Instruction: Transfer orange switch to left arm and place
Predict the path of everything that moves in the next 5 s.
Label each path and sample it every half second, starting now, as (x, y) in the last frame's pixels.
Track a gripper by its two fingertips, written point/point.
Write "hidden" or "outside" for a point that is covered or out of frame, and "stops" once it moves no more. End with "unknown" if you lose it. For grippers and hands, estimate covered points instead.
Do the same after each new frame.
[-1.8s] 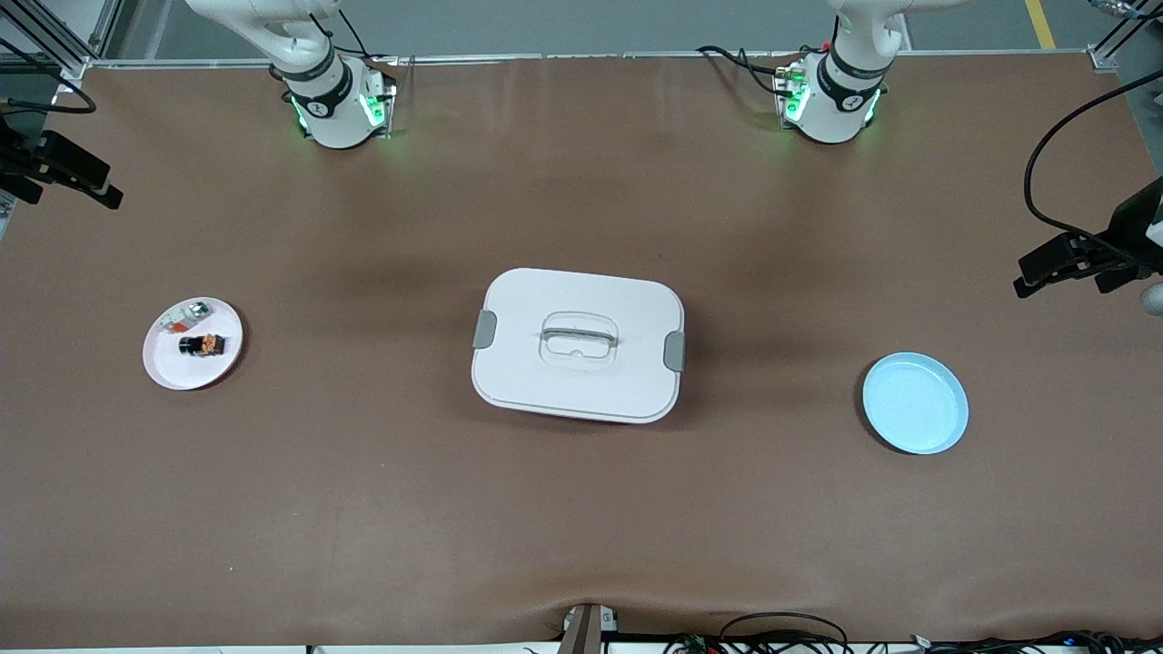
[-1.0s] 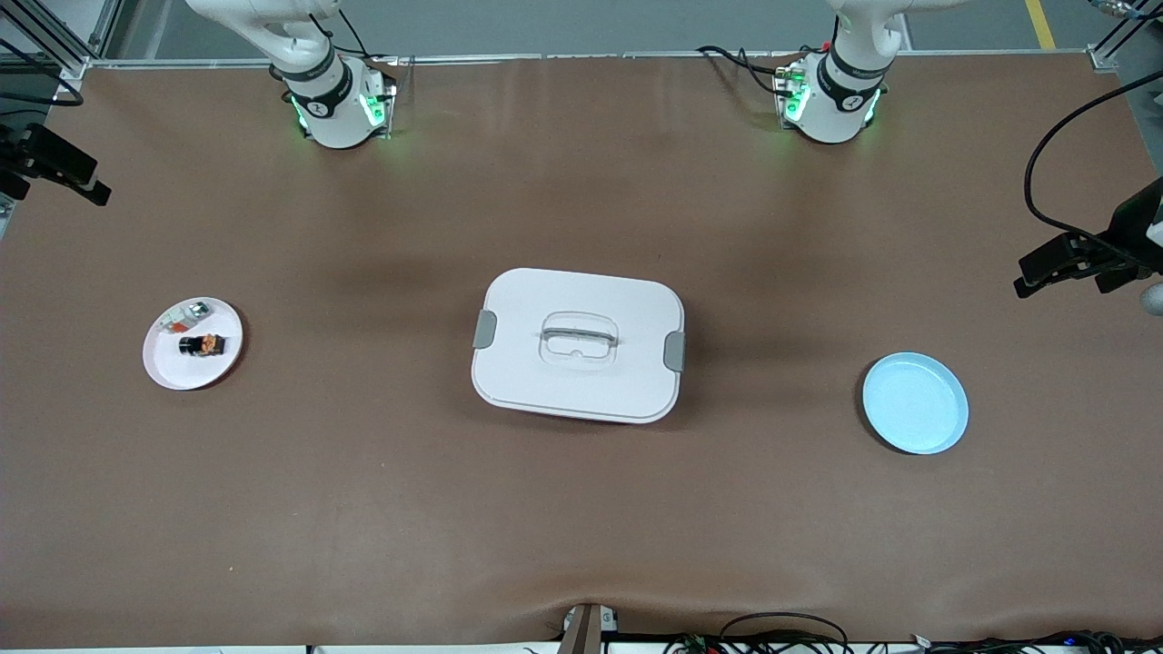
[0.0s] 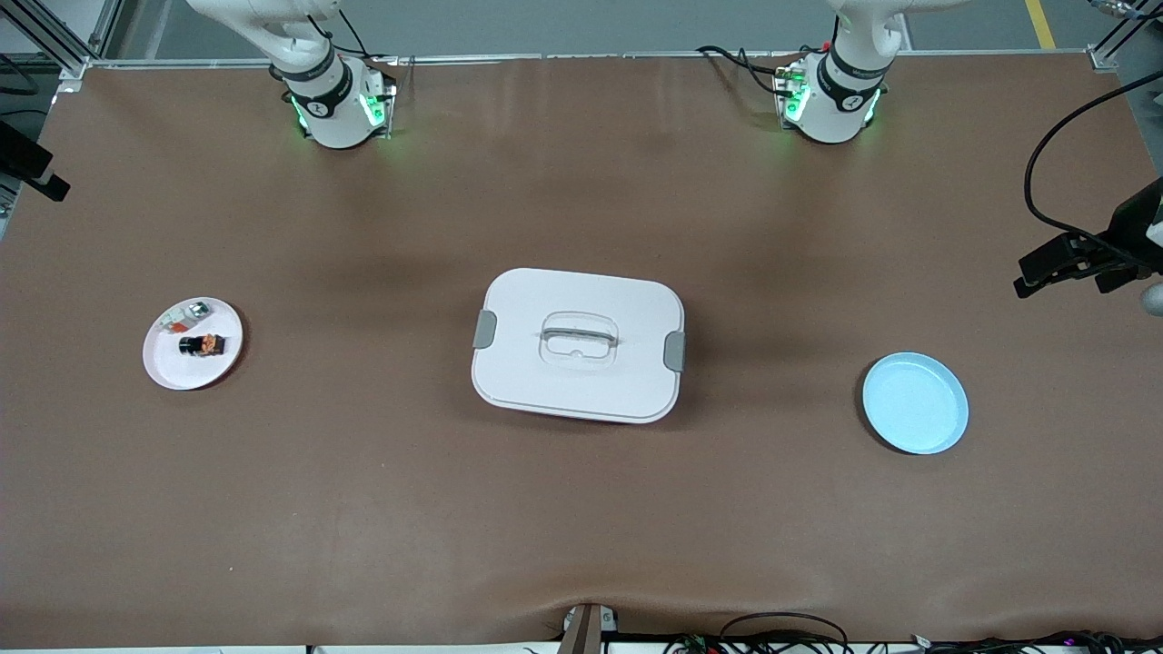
robot's right gripper: outside/(62, 194) outside/(61, 196) (25, 229)/(95, 238) (51, 269)/(115, 277) (73, 287)/(131, 287) (98, 304)/(155, 302) (139, 324)/(191, 323) (161, 337)/(209, 336) (170, 341)/(218, 339) stops

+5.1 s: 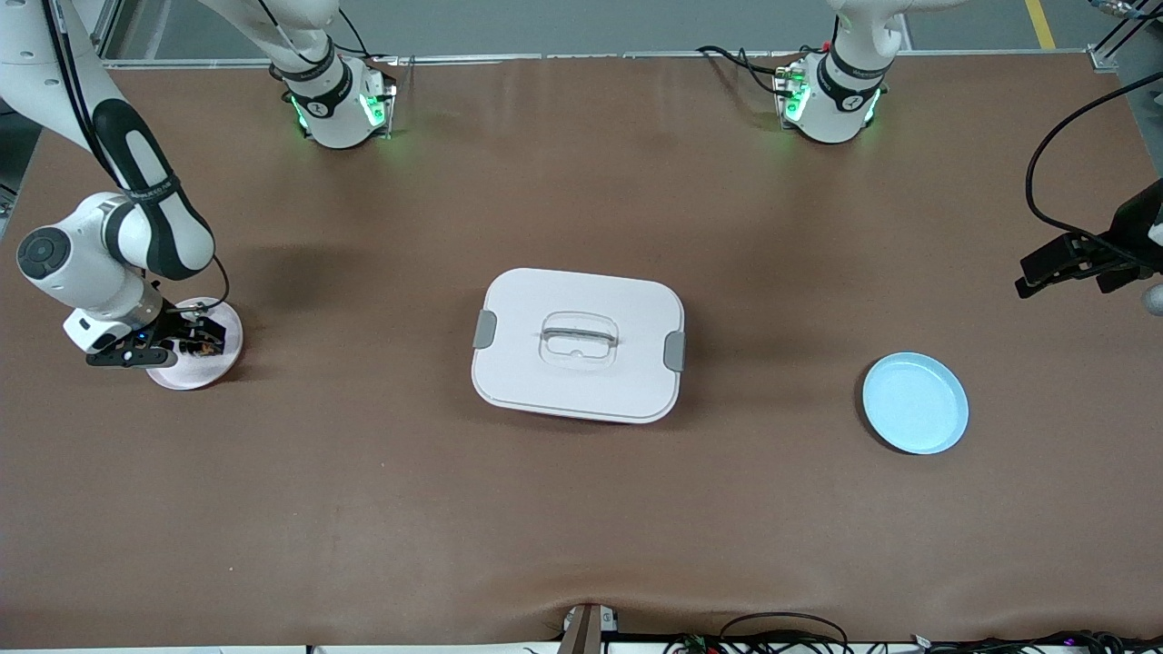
orange and black switch: (202, 345) (202, 345) (202, 345) (195, 343) (158, 332) (175, 320) (244, 313) (336, 323) (430, 336) (510, 346) (551, 348)
robot's left gripper: (1022, 292)/(1096, 287) (1022, 292)/(1097, 287) (1023, 292)/(1097, 287) (1023, 292)/(1097, 287) (1020, 291)/(1094, 287) (941, 276)/(1015, 286) (862, 264)/(929, 285) (798, 274)/(854, 295) (684, 278)/(733, 297) (607, 279)/(655, 297) (592, 278)/(641, 306)
robot's right gripper: (171, 347)/(218, 346) (177, 346)/(223, 345) (177, 348)/(222, 345) (178, 352)/(214, 348) (134, 338)/(172, 335) (153, 316)/(190, 323) (225, 298)/(255, 319) (329, 281)/(353, 314) (440, 294)/(455, 335) (517, 329)/(524, 377) (554, 325)/(558, 374)

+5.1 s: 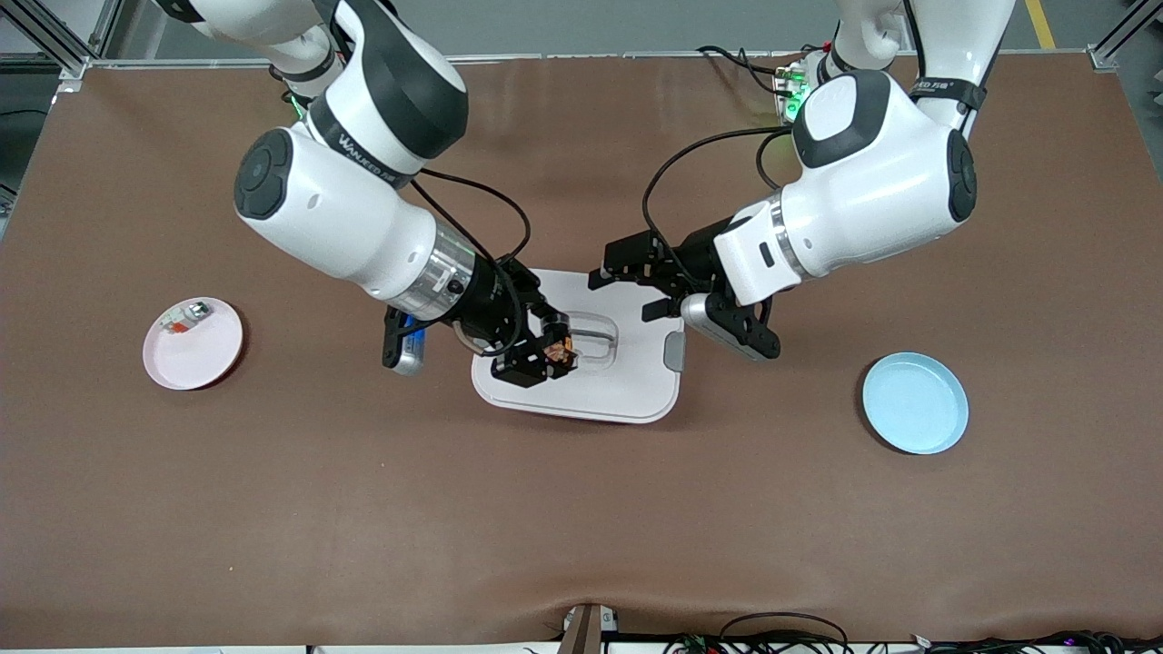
orange and black switch: (558, 349) (572, 346) (586, 344) (600, 342) (603, 342) (606, 348) (631, 356) (692, 339) (770, 318) (870, 308) (969, 306)
robot's left gripper: (592, 283)/(641, 312) (587, 315)/(635, 344) (580, 323)/(628, 350) (579, 327)/(623, 352) (583, 334)/(600, 345) (585, 338)/(603, 348) (610, 345)/(627, 355) (673, 330)/(692, 341) (748, 306)/(770, 315) (843, 290)/(868, 296) (941, 298)/(966, 301)
robot's right gripper: (560, 322)/(564, 371) (590, 310)/(594, 359) (604, 312)/(606, 361) (607, 314)/(608, 363) (609, 315)/(611, 364) (598, 312)/(598, 377) (495, 320)/(512, 382) (330, 300)/(364, 349) (192, 279)/(241, 309) (106, 270)/(168, 284) (88, 277)/(154, 284)

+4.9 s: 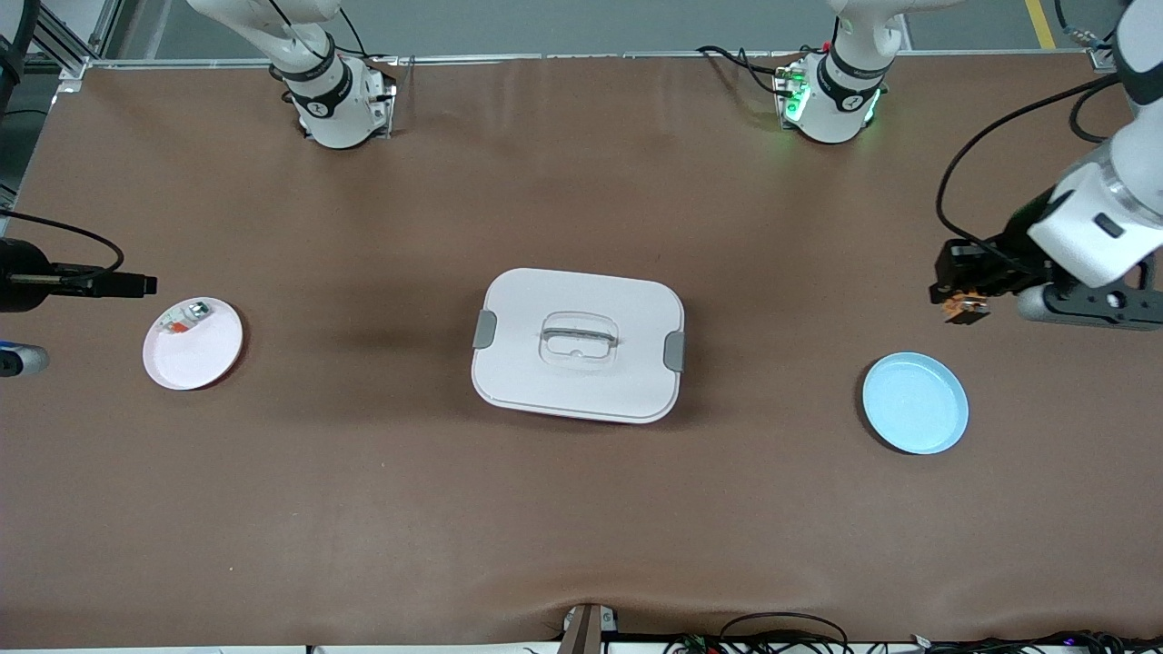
orange and black switch: (965, 305) (998, 308) (1010, 296) (990, 319) (972, 343) (952, 358) (937, 374) (929, 382) (926, 389) stops
robot's left gripper: (932, 297)/(958, 300) (967, 307)/(988, 299) (1007, 320)/(1013, 297) (985, 338)/(986, 314) (972, 357)/(971, 336) (951, 372)/(949, 353) (930, 391)/(928, 373) (923, 395)/(921, 378) (923, 400)/(921, 383) stops
robot's right gripper: (87, 277)/(153, 284) (84, 279)/(152, 286) (75, 297)/(144, 300) (70, 295)/(141, 297) (64, 289)/(135, 291) (40, 271)/(115, 273) (28, 252)/(106, 253) (32, 220)/(110, 220) (49, 205)/(125, 205) (46, 196)/(122, 197) (45, 193)/(120, 198)

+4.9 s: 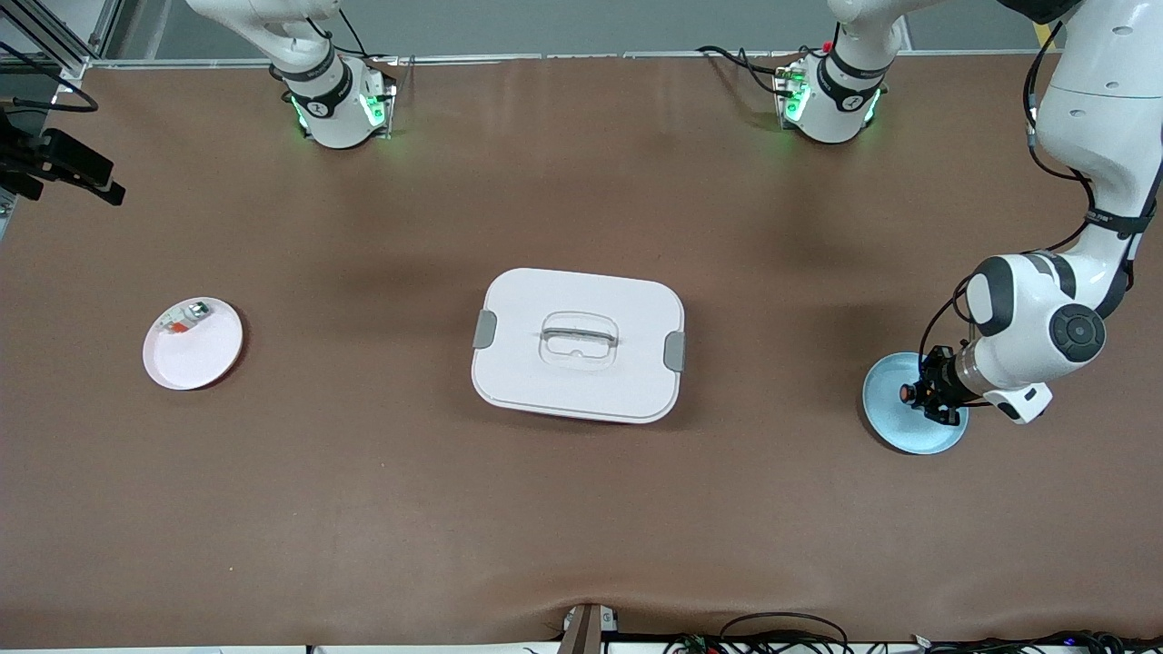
robot's left gripper: (918, 406)/(916, 389) (920, 414)/(918, 390) (930, 431)/(926, 385) (909, 432)/(922, 389) (888, 428)/(922, 400) (888, 422)/(935, 409) (922, 388)/(975, 376) (949, 342)/(1008, 332) (983, 297)/(1050, 289) (1003, 284)/(1075, 278) (1004, 274)/(1078, 269)

